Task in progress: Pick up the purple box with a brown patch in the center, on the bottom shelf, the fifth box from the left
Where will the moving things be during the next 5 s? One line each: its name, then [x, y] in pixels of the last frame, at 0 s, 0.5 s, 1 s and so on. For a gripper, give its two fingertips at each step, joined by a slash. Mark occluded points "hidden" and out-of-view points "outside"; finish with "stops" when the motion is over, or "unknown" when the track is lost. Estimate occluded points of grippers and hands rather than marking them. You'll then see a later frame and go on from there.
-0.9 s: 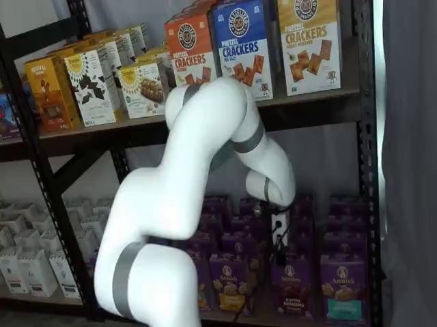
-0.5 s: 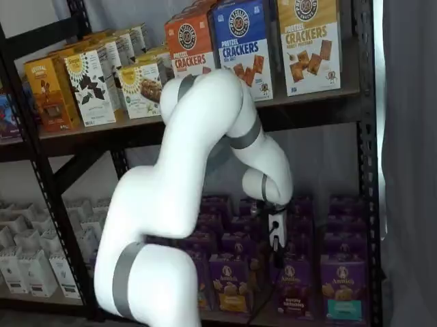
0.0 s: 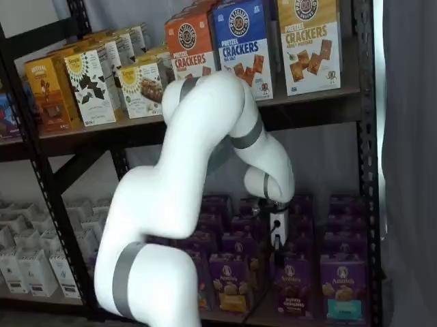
gripper: [279, 264]/[282, 243] [282, 260]/[285, 239] [284, 265]/[287, 245] [286, 271]/[289, 250] [288, 274]/[290, 252] [290, 276]/[292, 254] [289, 275]/[291, 258] [290, 273]/[291, 262] [291, 273]/[292, 264] [291, 271]/[291, 264] [288, 272]/[289, 265]

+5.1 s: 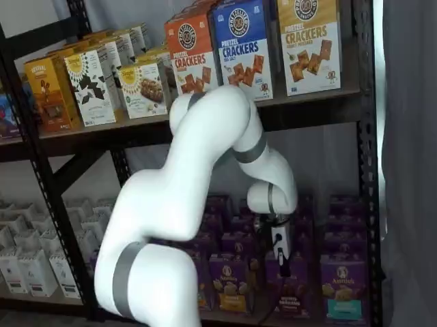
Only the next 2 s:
purple box with brown patch: [287, 284] [277, 288] [261, 300] [244, 307] [227, 307]
gripper: [286, 272]/[287, 264] [276, 273]/[277, 265] [260, 288]/[262, 279] [243, 297]/[245, 288] [227, 297]/[229, 288]

